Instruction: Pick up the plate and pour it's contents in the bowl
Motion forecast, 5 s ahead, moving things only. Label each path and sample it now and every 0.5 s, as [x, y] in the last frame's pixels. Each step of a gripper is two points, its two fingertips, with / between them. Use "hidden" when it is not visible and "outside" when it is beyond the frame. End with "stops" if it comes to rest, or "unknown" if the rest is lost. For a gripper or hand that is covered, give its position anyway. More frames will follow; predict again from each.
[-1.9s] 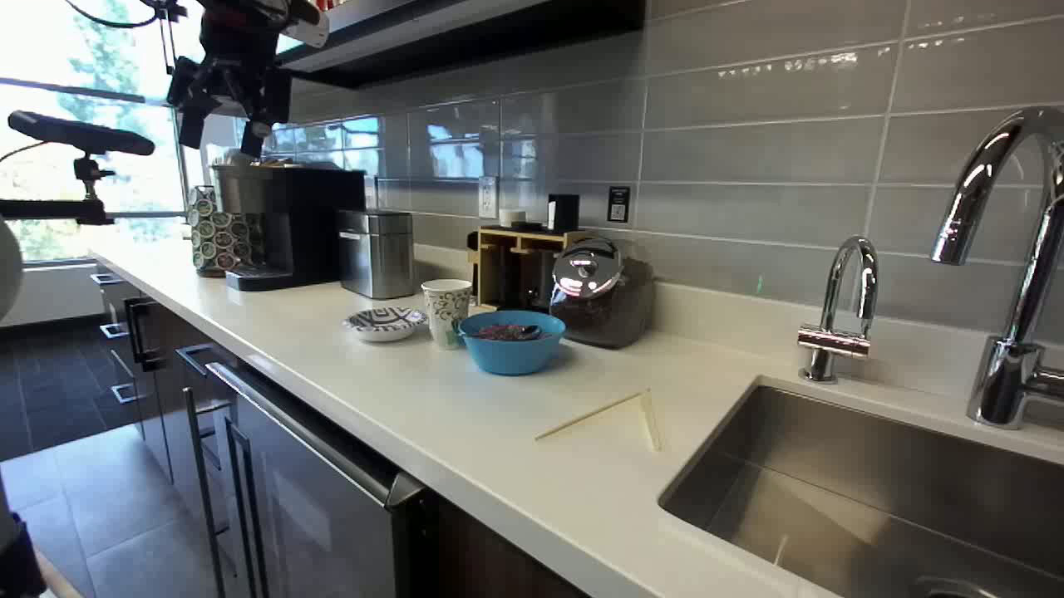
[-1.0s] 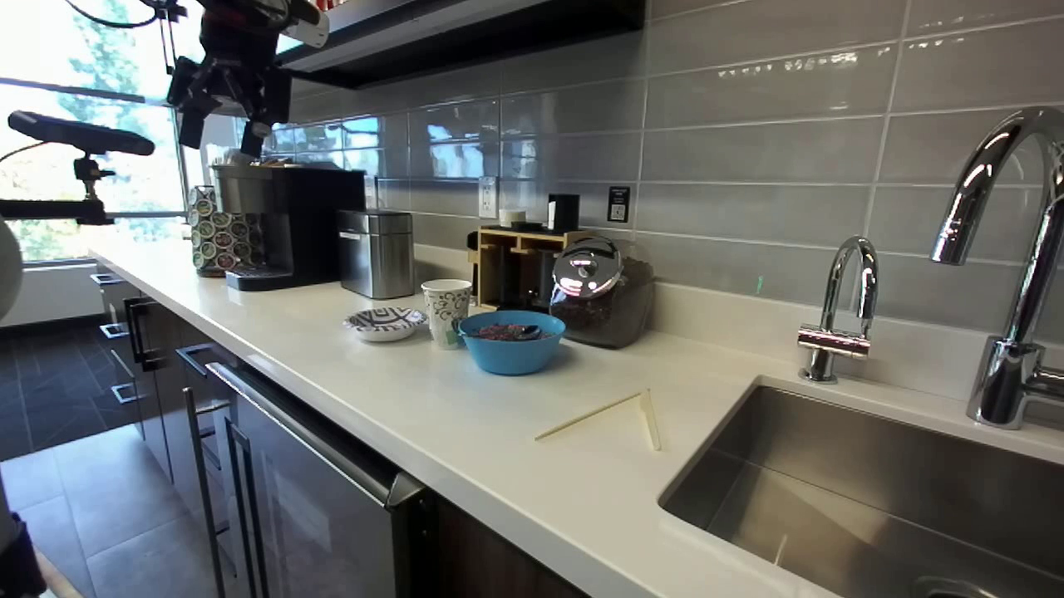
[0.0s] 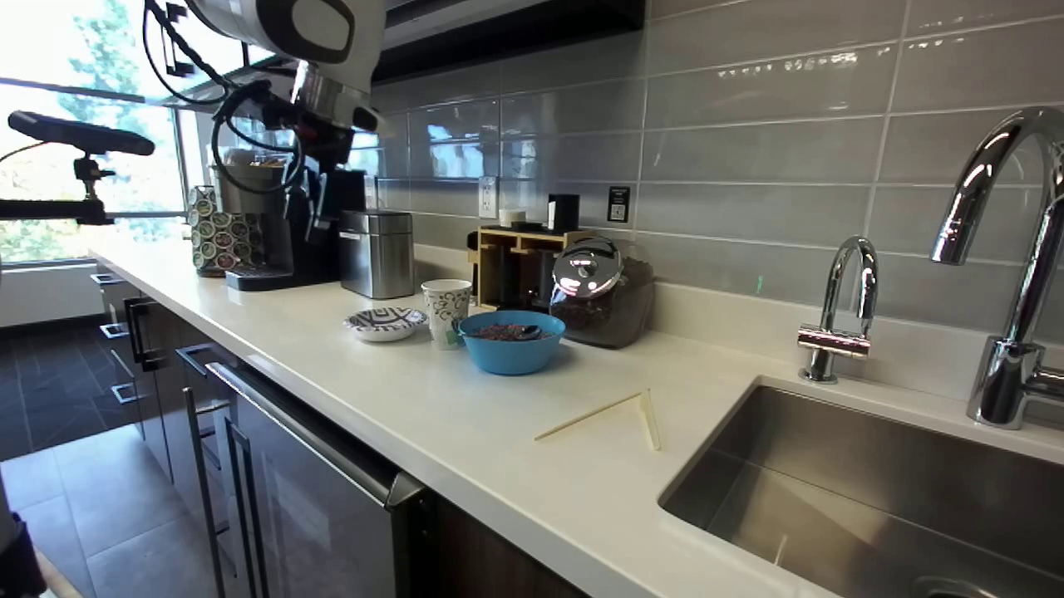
gripper: [316, 243]/[295, 223] [323, 282]/[317, 262] [327, 281]/[322, 261] [355, 306]/[357, 283] [366, 327]/[374, 302] [367, 338]/[378, 313] [371, 341]/[378, 324] [373, 342]/[381, 323] [382, 343]/[389, 325] stops

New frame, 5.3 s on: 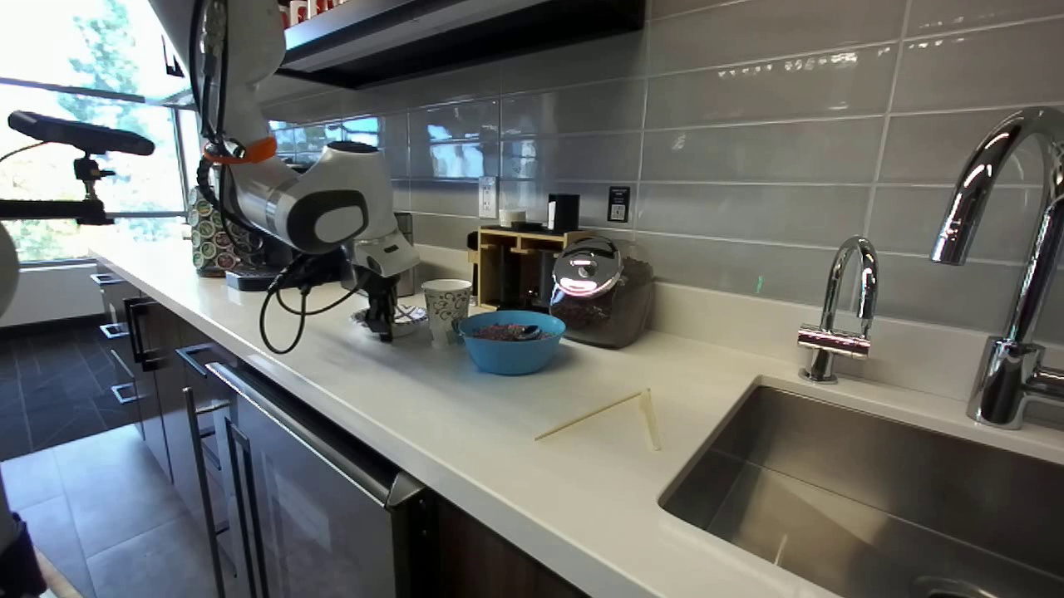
patterned paper plate: [391, 321] [393, 317] [392, 311] [384, 296] [376, 273] [393, 240] [434, 233] [460, 242] [485, 251] [496, 253] [507, 254]
gripper: [387, 338]/[390, 330] [387, 334]/[389, 329] [388, 325]/[388, 323] [379, 308]/[379, 307] [372, 281]/[372, 280] [384, 245]/[384, 244] [426, 237]/[428, 236] [454, 249]/[456, 248] [464, 252]/[466, 251] [473, 251]/[475, 250] [488, 250]/[490, 250]

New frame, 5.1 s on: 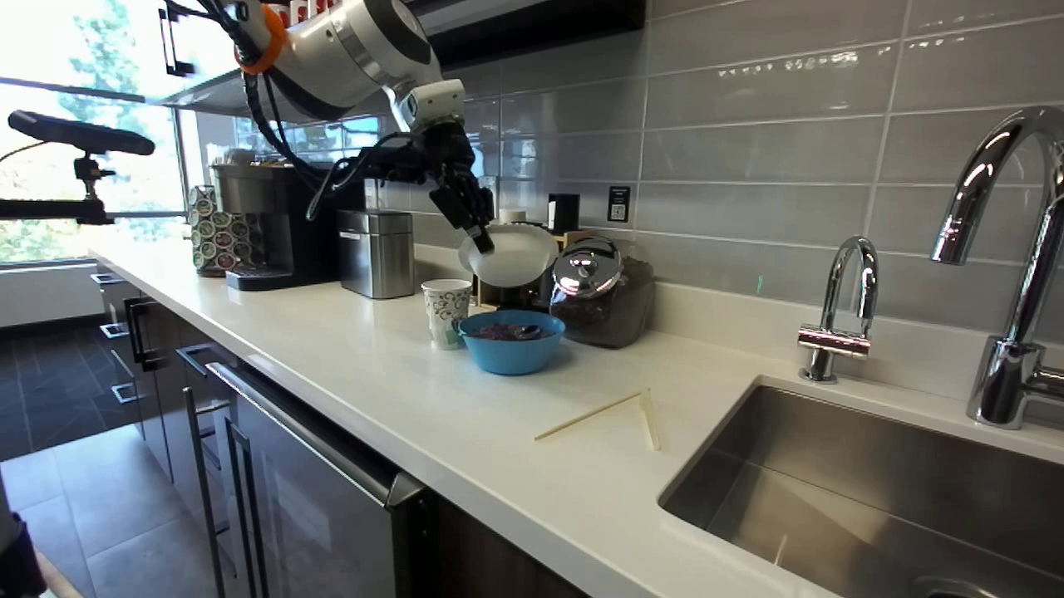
gripper: [490, 250]/[491, 249] [495, 242]/[497, 242] [496, 239]/[497, 240] [502, 236]/[504, 237] [502, 232]/[504, 233] [503, 231]/[504, 232] [498, 226]/[499, 228] [499, 223]/[500, 225] [500, 220]/[502, 222] stops

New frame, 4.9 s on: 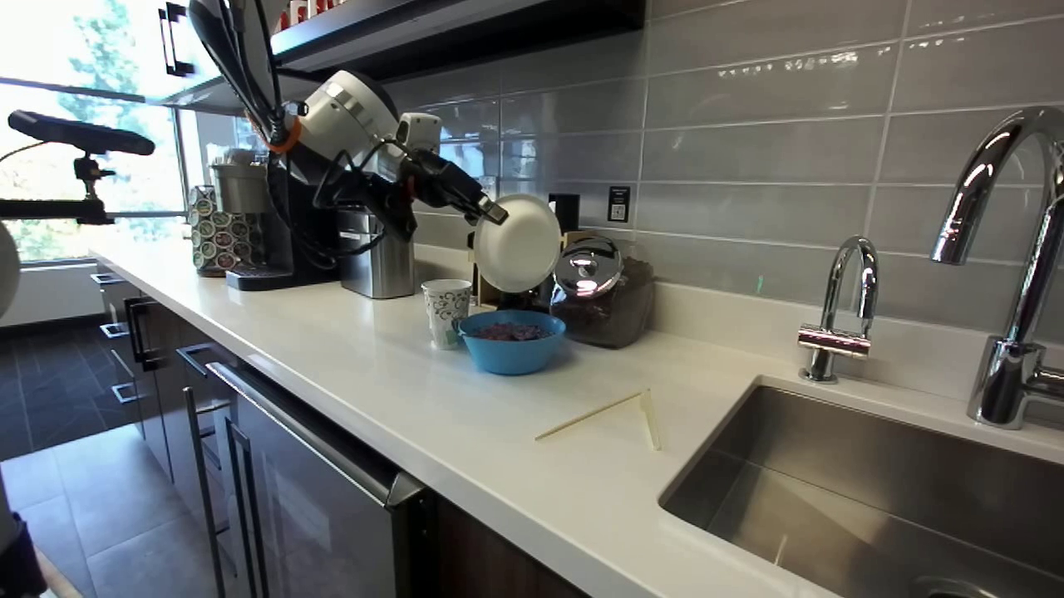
patterned paper plate: [517, 243] [517, 237] [516, 235] [518, 235] [518, 225] [512, 231] [489, 229] [452, 214] [425, 203] [460, 216] [468, 226]
gripper: [505, 215]/[506, 217] [505, 207]/[506, 209] [503, 204]/[503, 206] [506, 204]/[507, 206] [508, 188]/[509, 190] [503, 192]/[504, 195] [495, 208]/[496, 210] [457, 192]/[458, 194] [402, 190]/[404, 190] [454, 218]/[455, 217] [469, 233]/[469, 232]

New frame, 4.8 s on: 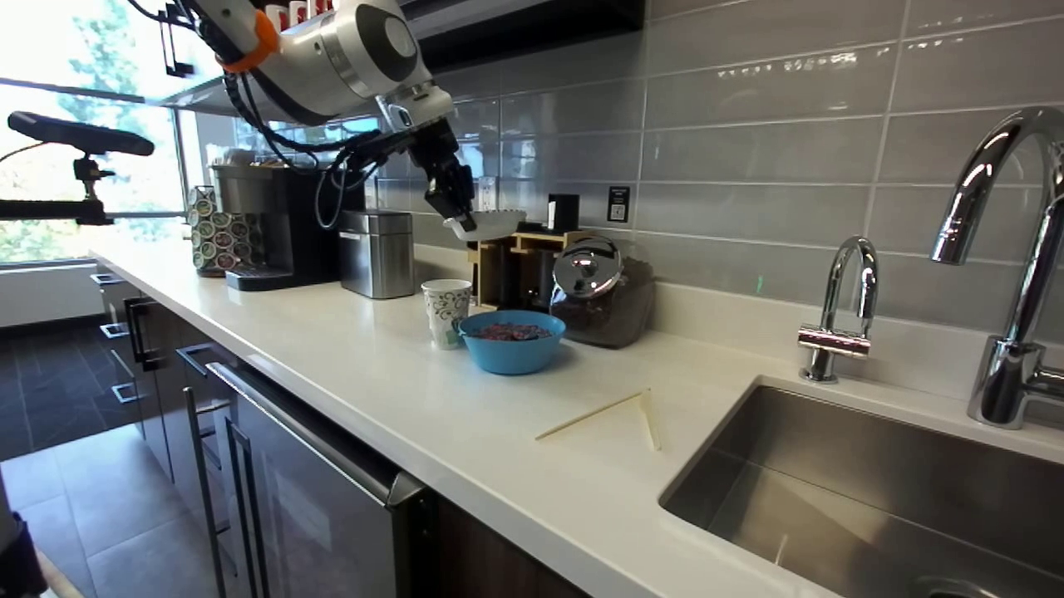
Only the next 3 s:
patterned paper plate: [484, 224] [445, 227] [380, 226] [342, 247] [340, 279] [350, 299] [360, 320]
gripper: [472, 230]/[473, 228] [444, 244]/[444, 242] [373, 236]/[373, 234] [335, 262]/[335, 261] [344, 293]/[344, 291] [367, 307]/[367, 305] [369, 300]/[367, 283]

